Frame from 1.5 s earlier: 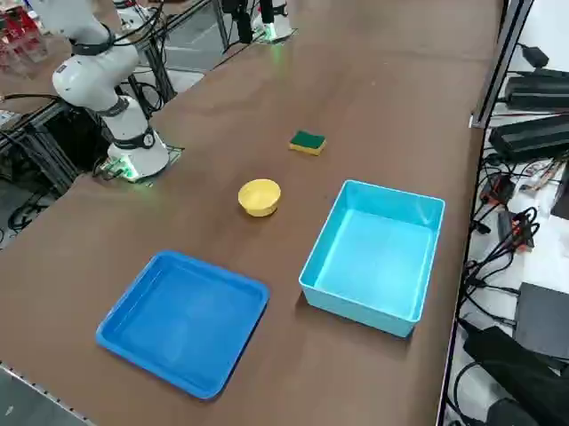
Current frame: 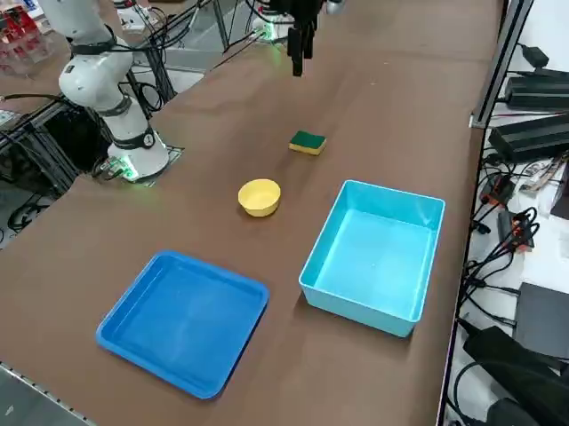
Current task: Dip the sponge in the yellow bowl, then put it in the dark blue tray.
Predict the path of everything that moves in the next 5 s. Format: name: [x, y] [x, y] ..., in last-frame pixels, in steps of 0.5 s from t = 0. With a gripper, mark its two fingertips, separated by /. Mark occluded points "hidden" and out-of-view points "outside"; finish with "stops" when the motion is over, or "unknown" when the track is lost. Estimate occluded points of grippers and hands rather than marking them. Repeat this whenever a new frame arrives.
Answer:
gripper: [297, 76]/[308, 59] [305, 102]/[314, 86] [310, 120]/[318, 105] [309, 134]/[317, 119] [301, 141]/[310, 127] [300, 144]/[309, 129] [302, 147]/[311, 133] [302, 150]/[311, 135] [301, 151]/[310, 137] [302, 151]/[309, 140] [307, 147]/[309, 144]

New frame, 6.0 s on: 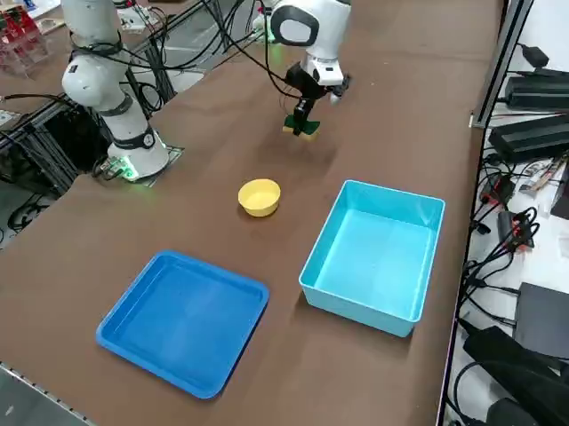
green and yellow sponge: [301, 127] [271, 141] [264, 158] [258, 174] [251, 191] [253, 193] stops
gripper: [297, 133]/[300, 129] [269, 147]/[272, 141] [241, 171]/[244, 164] [244, 186]/[247, 180] [247, 198]/[250, 191] [249, 200]/[252, 194] stops

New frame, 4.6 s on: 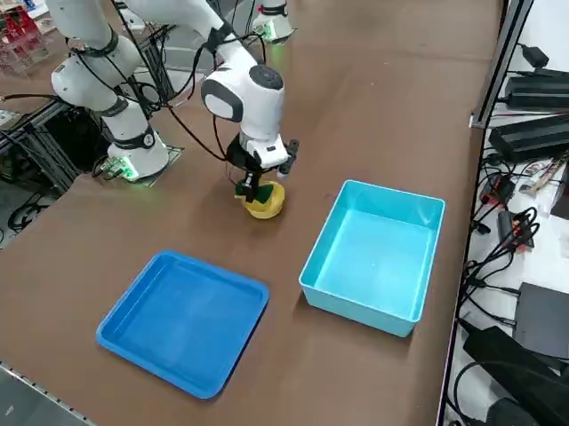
green and yellow sponge: [253, 193] [254, 196] [254, 198] [254, 197] [254, 190] [254, 184] [241, 183] [215, 189] [189, 239] [164, 289] [161, 308]
gripper: [250, 199]/[253, 193] [251, 202]/[254, 196] [249, 205]/[253, 198] [251, 206]/[254, 199] [249, 201]/[252, 194] [250, 194]/[253, 187] [243, 180]/[247, 173] [211, 195]/[216, 187] [175, 246]/[181, 236] [156, 296]/[161, 285] [161, 328]/[166, 317]

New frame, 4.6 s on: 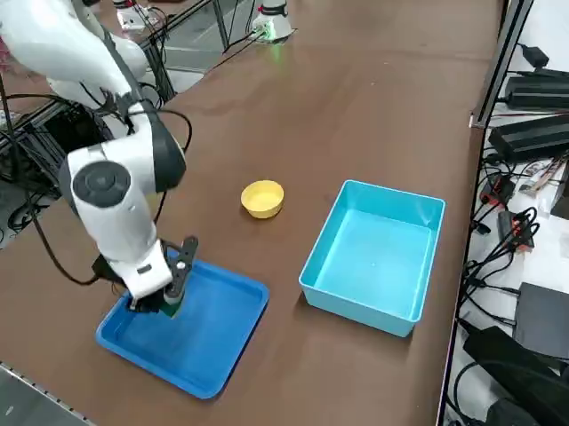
green and yellow sponge: [157, 302] [162, 311] [167, 319] [169, 323] stops
gripper: [155, 307]/[159, 296] [162, 331]/[167, 319] [163, 337]/[174, 311] [160, 337]/[176, 300] [148, 298]/[168, 259] [176, 210]/[197, 172] [200, 135]/[224, 100] [237, 79]/[257, 51] [263, 54]/[277, 30] [278, 43]/[292, 22] [280, 44]/[294, 27]

